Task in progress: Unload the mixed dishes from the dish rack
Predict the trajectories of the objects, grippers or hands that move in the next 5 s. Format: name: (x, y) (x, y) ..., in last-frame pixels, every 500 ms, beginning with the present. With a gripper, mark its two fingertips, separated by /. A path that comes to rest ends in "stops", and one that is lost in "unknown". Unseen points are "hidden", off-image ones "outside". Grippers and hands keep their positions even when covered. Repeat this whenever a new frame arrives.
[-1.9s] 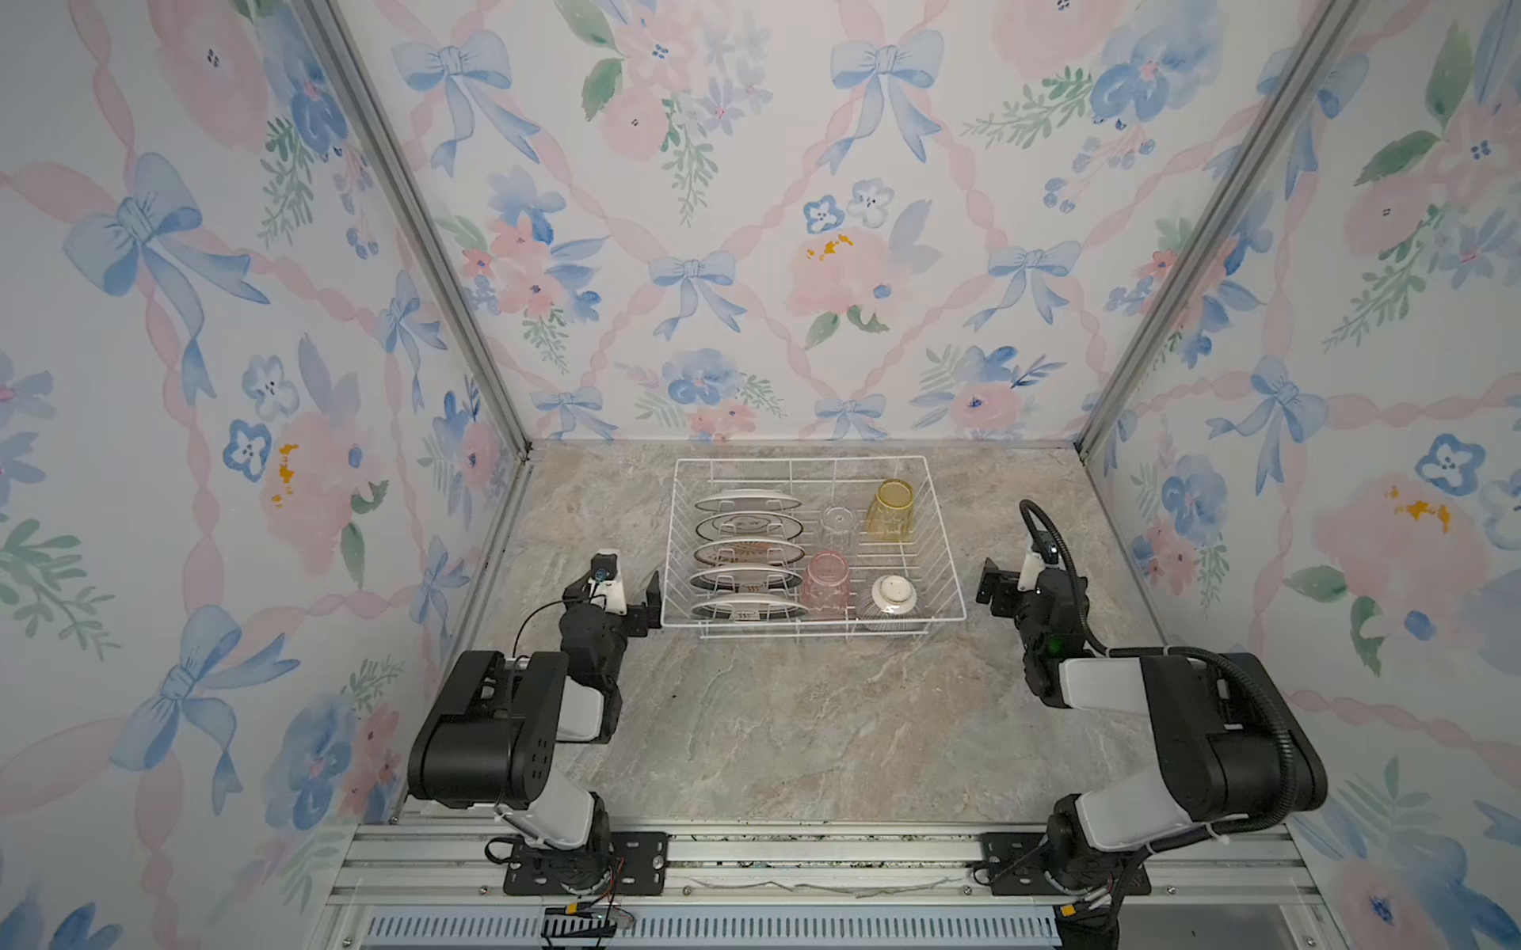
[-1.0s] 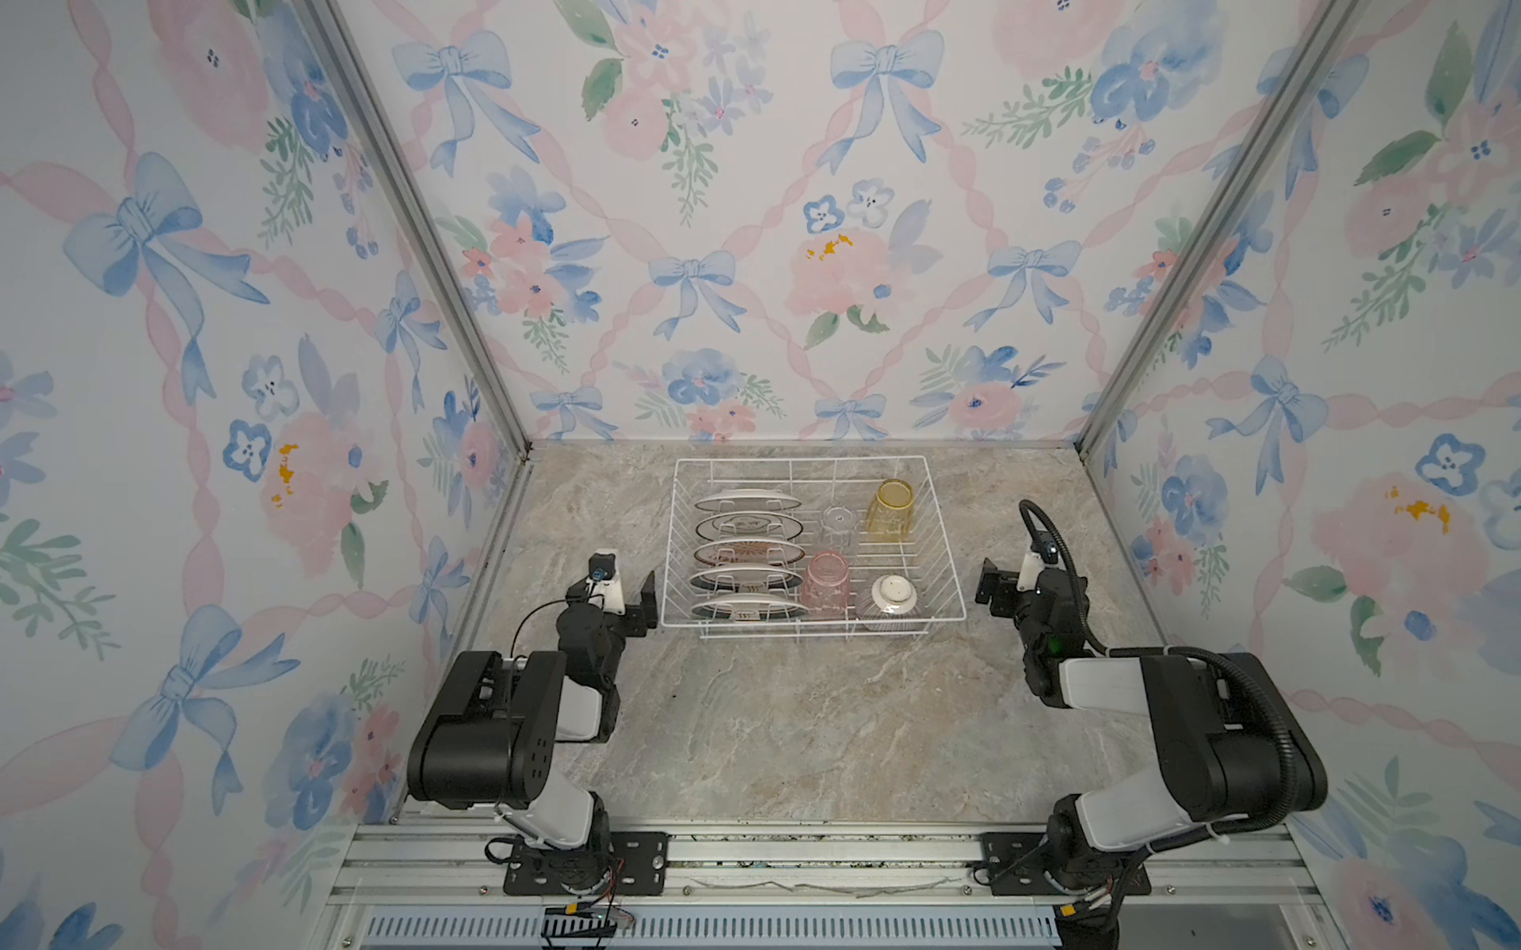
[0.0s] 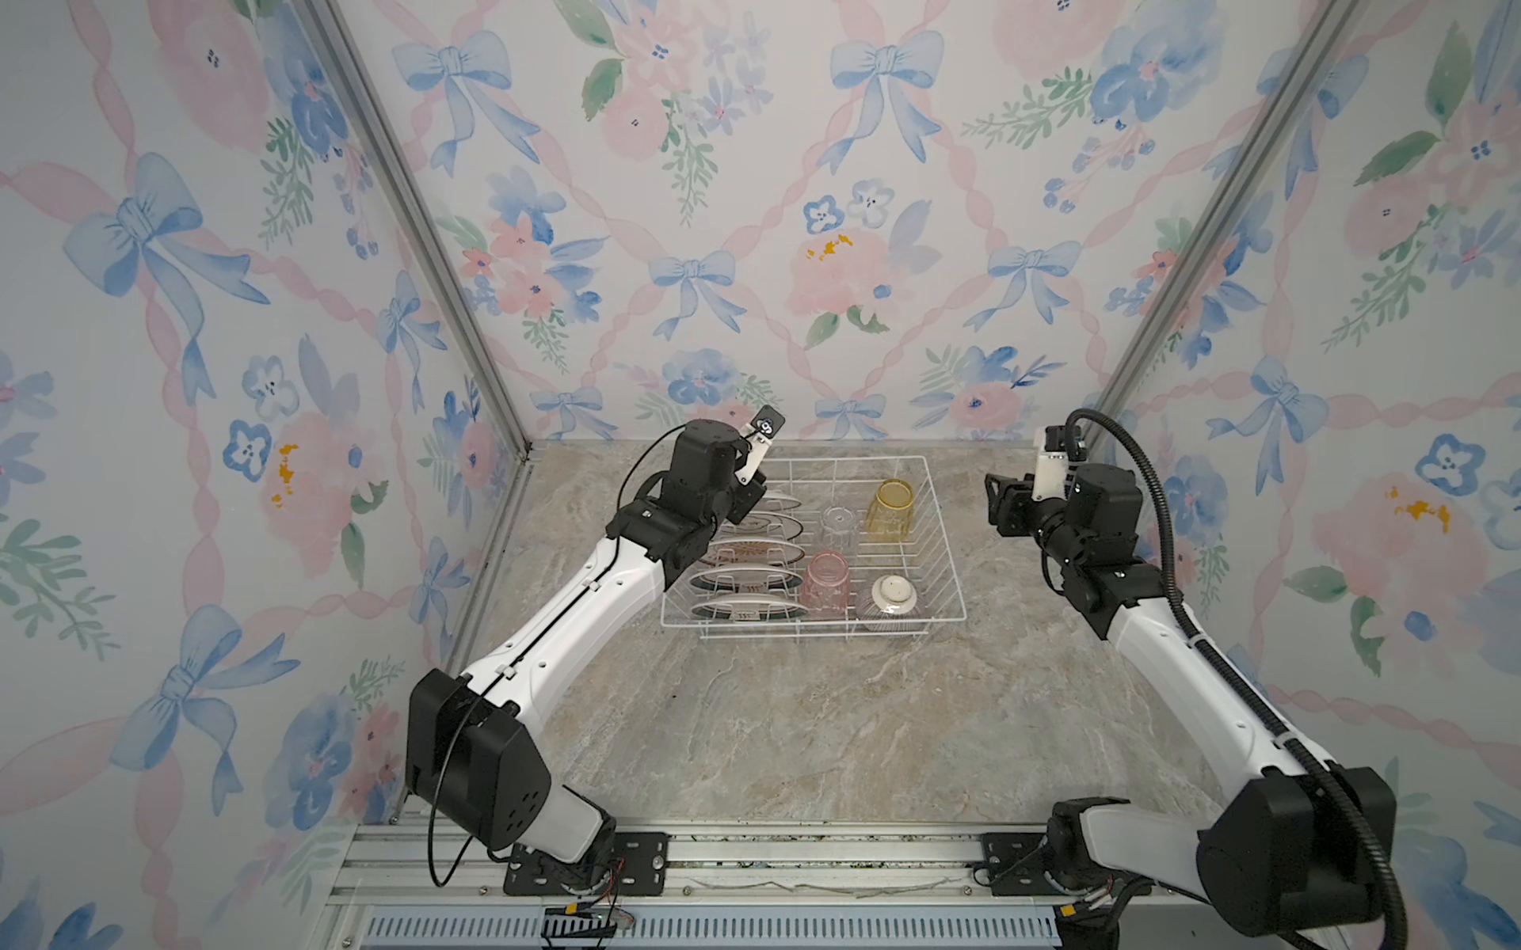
white plate with thin dark rim: (749, 506) (749, 506) (749, 506) (749, 506) (746, 503) (744, 499) (736, 491) (730, 467) (744, 457) (761, 470) (772, 486)
robot's left gripper: (728, 447)/(752, 466) (763, 477)/(779, 497) (765, 486)/(778, 506) (756, 487)/(767, 506) (749, 481)/(753, 489) (740, 479)/(742, 482) (728, 474)/(728, 476) (721, 452)/(722, 453) (733, 425)/(735, 427) (751, 422)/(753, 424) (760, 450)/(761, 451)
robot's right gripper: (988, 478)/(1024, 478) (945, 513)/(980, 510) (942, 513)/(976, 510) (947, 510)/(982, 506) (947, 510)/(982, 507) (947, 510)/(982, 507) (948, 511)/(984, 508) (948, 510)/(982, 508) (930, 511)/(959, 508) (902, 507)/(920, 505) (845, 526)/(859, 526)

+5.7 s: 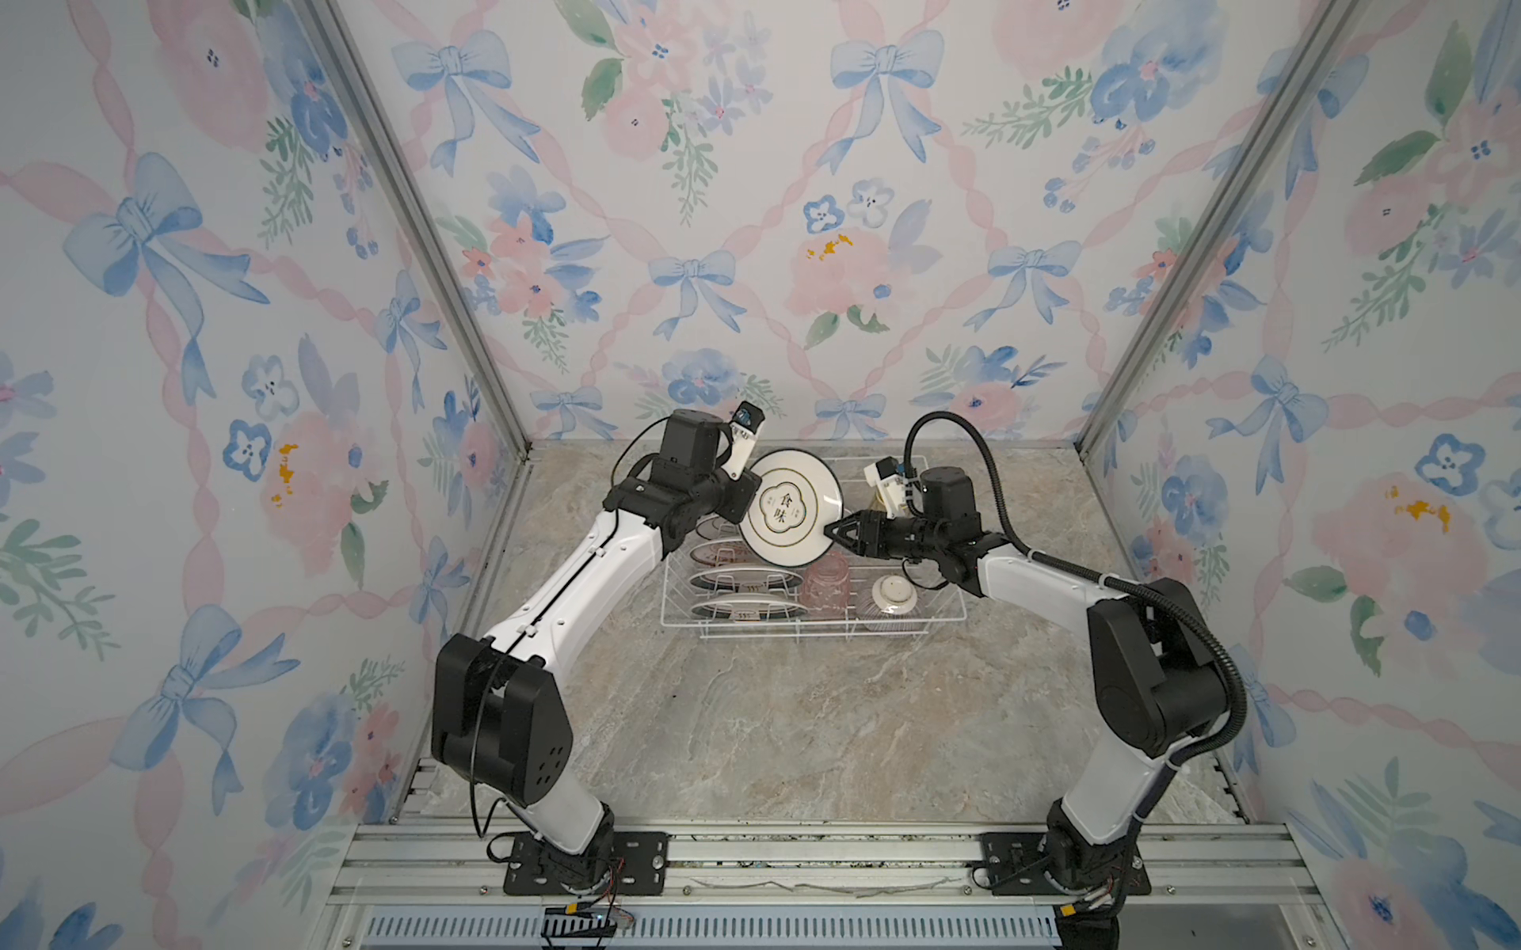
white plate with thin dark rim: (789, 508) (789, 506) (789, 503) (832, 487) (1055, 506) (1028, 534) (1001, 563) (997, 574) stops
robot's left gripper: (745, 475)/(746, 476) (740, 482)/(742, 482) (736, 479)/(742, 482) (727, 453)/(746, 463) (705, 488)/(726, 496) (712, 497)/(733, 507) (723, 507)/(746, 518) (723, 508)/(745, 519) (723, 509)/(739, 521) (750, 509)/(764, 524) (745, 512)/(756, 525)
robot's right gripper: (824, 530)/(836, 532) (822, 519)/(826, 520) (826, 506)/(827, 507) (876, 486)/(878, 486) (1093, 519)/(1096, 521) (1055, 573)/(1057, 575) (1032, 579)/(1033, 581) (1026, 603)/(1039, 617) (1072, 557)/(1099, 577) (1050, 543)/(1079, 561) (1048, 541)/(1077, 560)

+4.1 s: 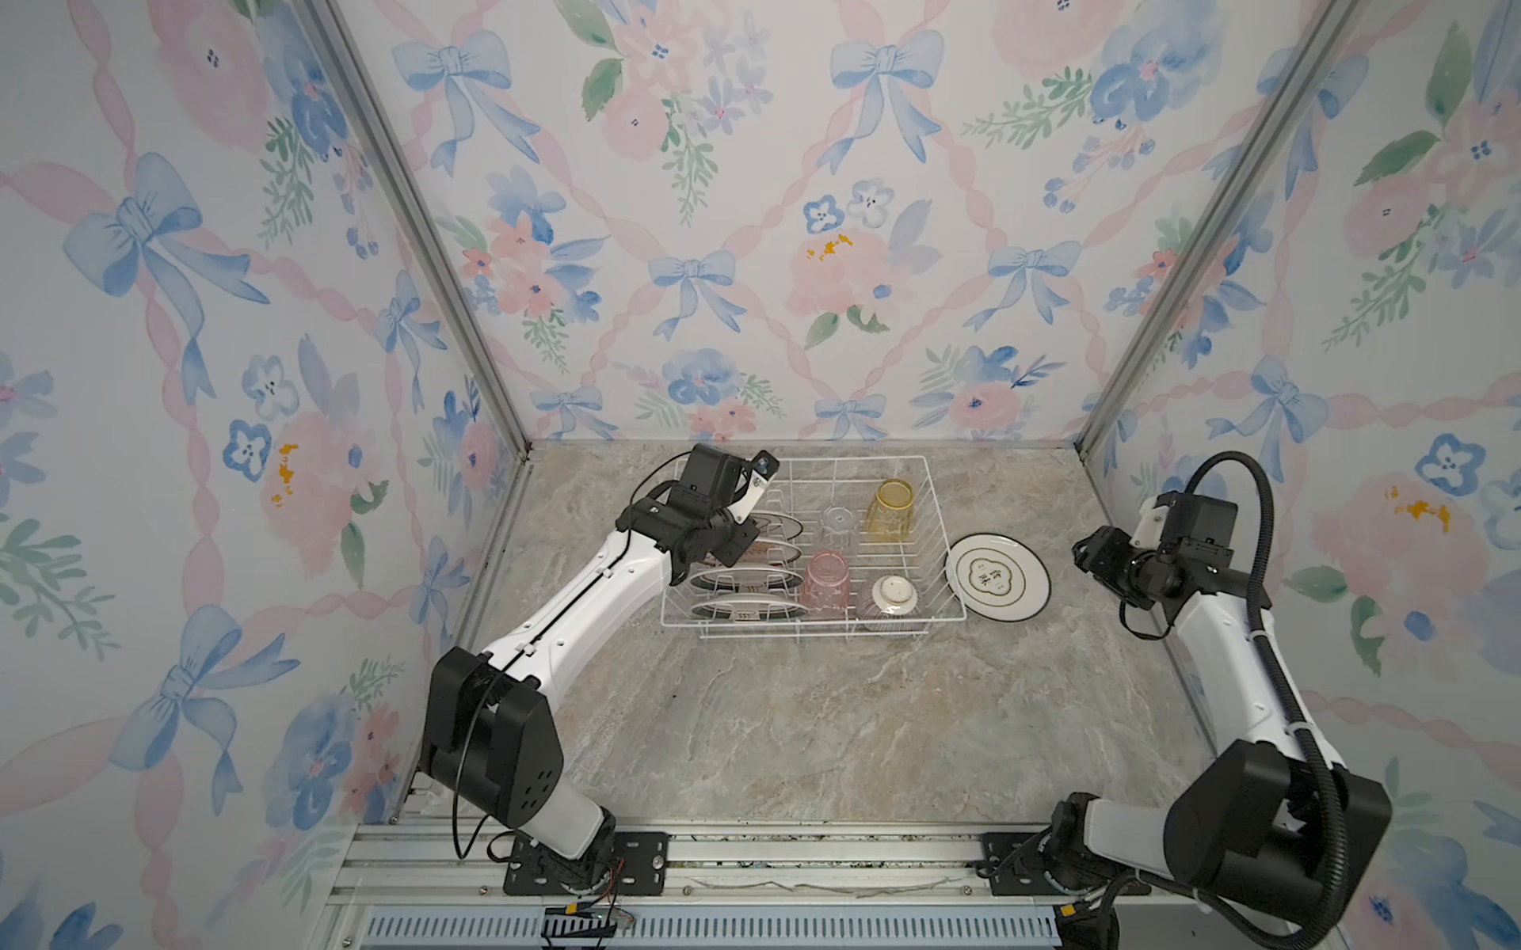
white plate with thin dark rim: (749, 530) (749, 530) (749, 530) (749, 530) (749, 530) (748, 528) (747, 524) (742, 508) (734, 484) (739, 484) (763, 487)
robot's left gripper: (728, 515)/(743, 528) (751, 510)/(764, 525) (745, 511)/(756, 524) (749, 502)/(759, 514) (749, 508)/(759, 523) (744, 508)/(751, 519) (743, 500)/(744, 503) (730, 495)/(731, 497) (722, 473)/(723, 474) (726, 440)/(727, 441) (745, 445)/(747, 445)
robot's right gripper: (1074, 548)/(1102, 568) (1050, 542)/(1079, 561) (1048, 541)/(1077, 559) (1047, 534)/(1075, 553) (1043, 531)/(1071, 550) (1043, 530)/(1070, 549) (1042, 529)/(1069, 548) (1040, 531)/(1067, 550) (1037, 530)/(1062, 548) (1003, 521)/(1024, 532) (904, 517)/(918, 522)

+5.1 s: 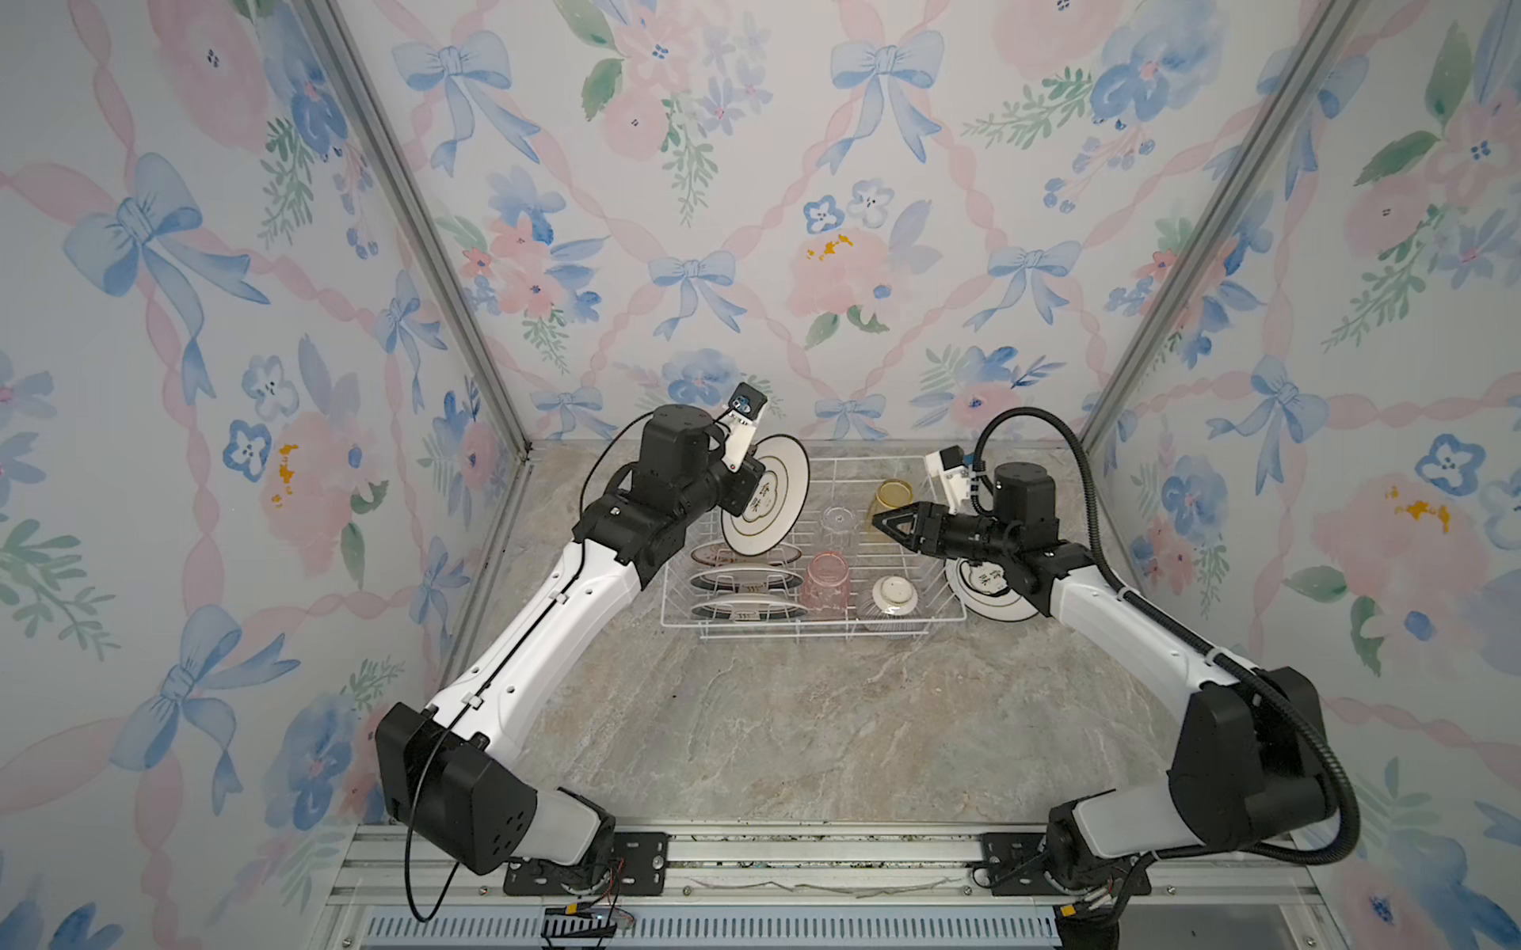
white plate with thin dark rim: (765, 494) (770, 498) (770, 499) (778, 494) (858, 494) (1018, 500) (1030, 542) (1012, 574) stops
robot's left gripper: (749, 447)/(751, 448) (750, 472)/(752, 473) (717, 466)/(718, 467) (719, 467)/(731, 472) (724, 461)/(744, 471) (706, 485)/(726, 494) (699, 506)/(722, 516) (701, 507)/(724, 517) (708, 505)/(731, 515) stops
robot's right gripper: (874, 519)/(887, 524) (810, 510)/(820, 516) (803, 504)/(803, 505) (821, 495)/(822, 495) (876, 490)/(877, 491) (1077, 500)/(1078, 501) (1072, 595)/(1073, 597) (1056, 596)/(1056, 597) (1048, 595)/(1049, 597) (1033, 593)/(1039, 605) (1037, 595)/(1056, 618)

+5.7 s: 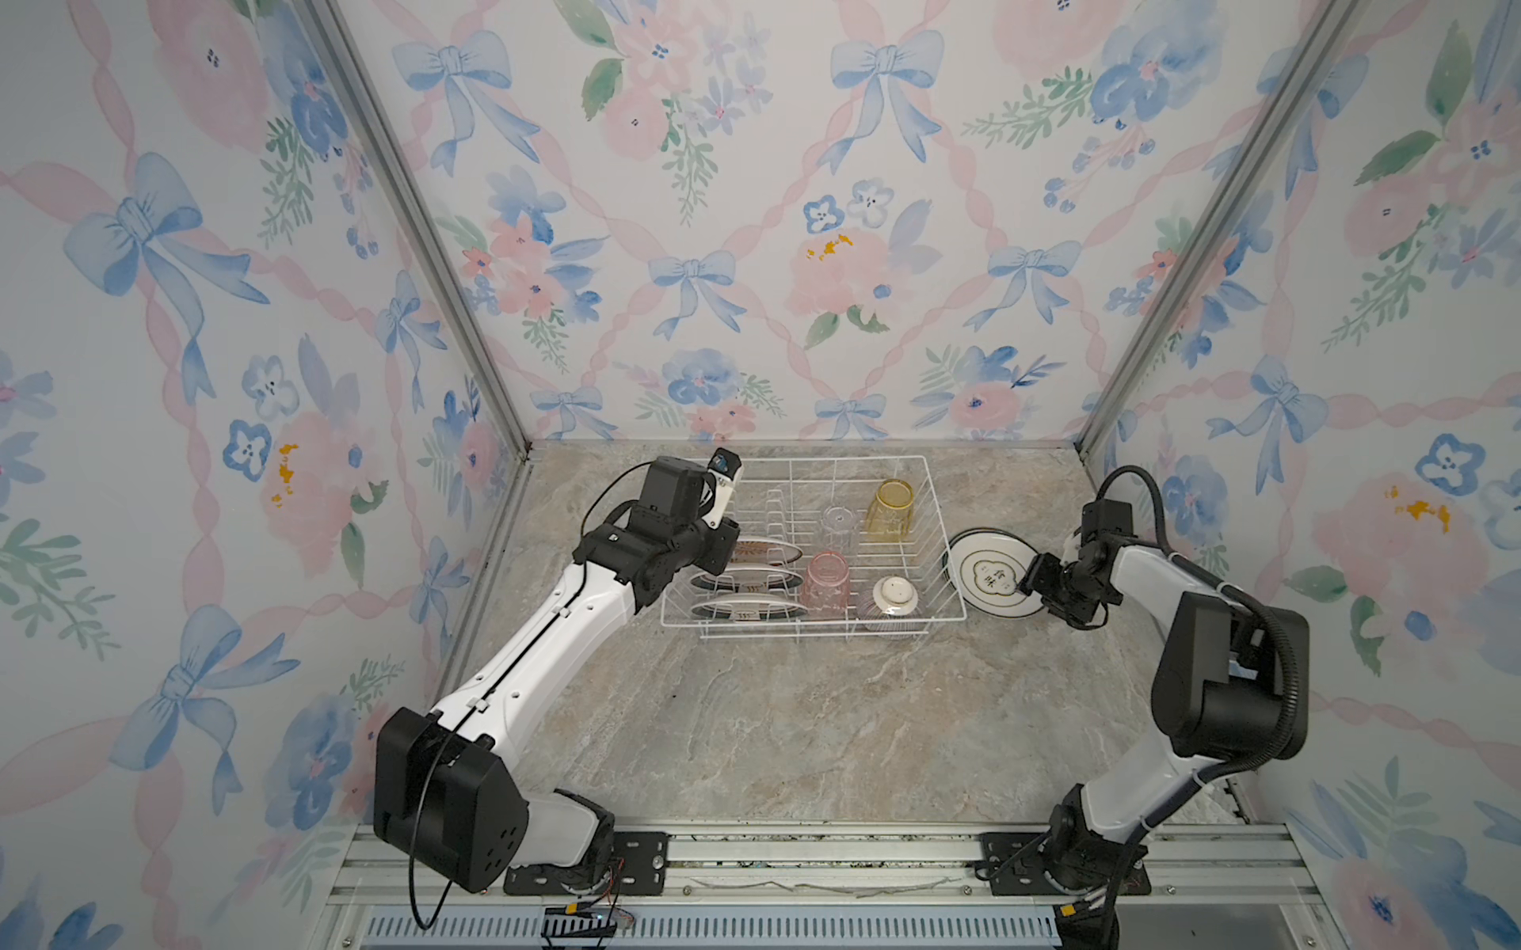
plate with orange sunburst pattern: (749, 553) (749, 553) (749, 553) (749, 553) (749, 553) (748, 550) (747, 547) (746, 544) (746, 541) (746, 538) (820, 506)
robot's left gripper: (712, 522)/(734, 533) (708, 525)/(730, 536) (682, 526)/(704, 533) (685, 528)/(707, 532) (692, 532)/(713, 536) (683, 528)/(704, 532) (673, 528)/(694, 531) (669, 532)/(690, 535) (648, 558)/(669, 558) (656, 570)/(674, 569) (657, 569)/(675, 569)
robot's right gripper: (1017, 589)/(1049, 609) (1009, 587)/(1042, 606) (1037, 529)/(1066, 535) (818, 567)/(827, 551) (787, 553)/(796, 536) (767, 549)/(775, 532) (753, 547)/(759, 533) (752, 525)/(754, 520) (752, 523)/(753, 520) (758, 526)/(759, 523) (771, 498)/(773, 496)

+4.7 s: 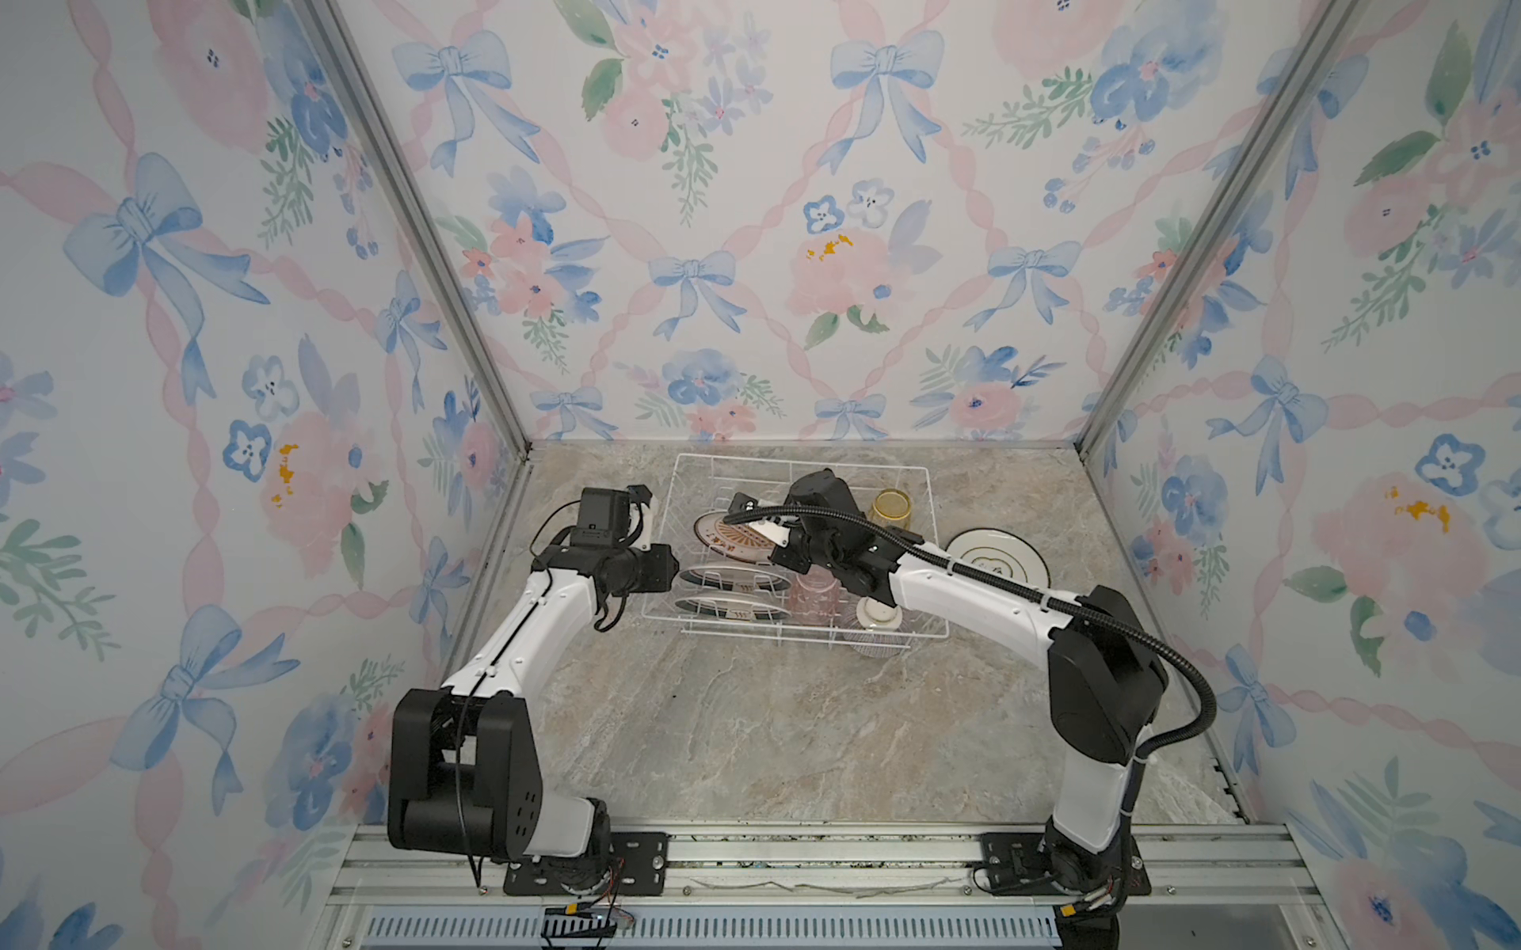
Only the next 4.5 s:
plate with orange sunburst pattern: (746, 537) (869, 486) (992, 435) (1015, 472) (1013, 530) (1007, 559) (1004, 565) stops
robot's right gripper: (766, 520)/(767, 518) (783, 479)/(785, 478) (1007, 428)/(1009, 429) (1091, 548)/(1092, 550) (1052, 571)/(1052, 573) (1038, 584)/(1038, 586) (1033, 591)/(1034, 593) (1027, 593)/(1031, 605) (1028, 595)/(1044, 622) (1065, 571)/(1095, 599)

